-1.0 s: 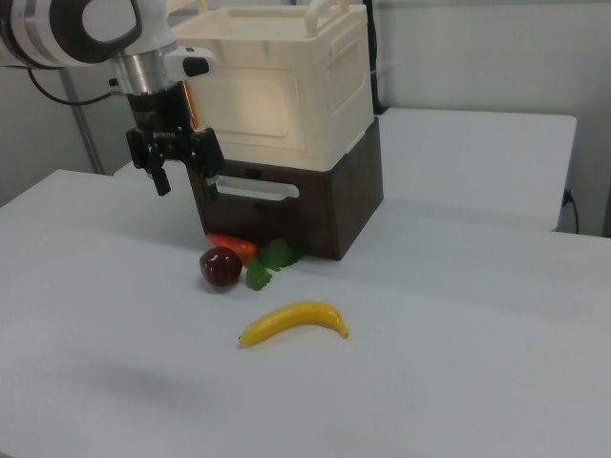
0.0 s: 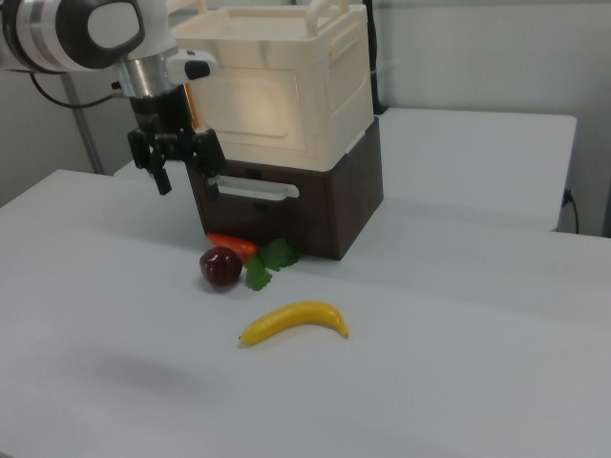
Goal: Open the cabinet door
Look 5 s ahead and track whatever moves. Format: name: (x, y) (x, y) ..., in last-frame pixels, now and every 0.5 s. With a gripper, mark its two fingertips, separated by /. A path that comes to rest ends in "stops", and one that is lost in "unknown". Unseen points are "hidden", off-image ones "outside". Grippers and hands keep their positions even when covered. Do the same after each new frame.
gripper: (213, 197)/(169, 193) (199, 156)/(156, 155) (191, 115)/(149, 115) (196, 98)/(155, 98) (178, 91)/(137, 93) (203, 110)/(169, 109) (206, 103)/(180, 104) (197, 105)/(186, 105) (192, 104)/(186, 104) (185, 111)/(179, 110) (191, 137)/(170, 133)

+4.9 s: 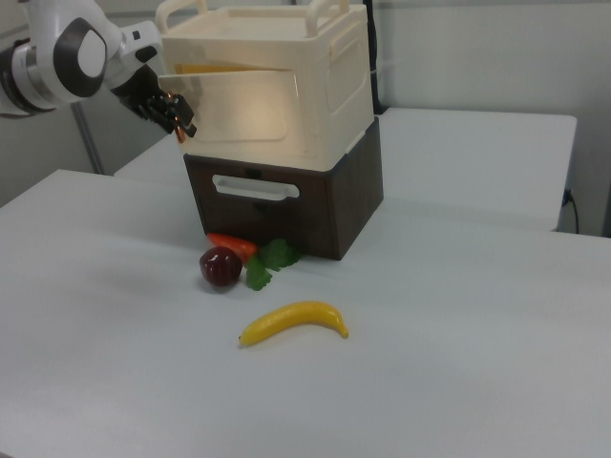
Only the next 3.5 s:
cream cabinet door with copper handle: (235, 113) (231, 119) (228, 123) (227, 125) (228, 127) (230, 129) (244, 137) (258, 144)
gripper: (193, 132)/(174, 130) (166, 148)/(136, 143) (147, 114)/(111, 107) (155, 69)/(117, 61) (170, 88)/(133, 80) (170, 124)/(134, 116) (184, 161)/(149, 155) (188, 181)/(152, 174)

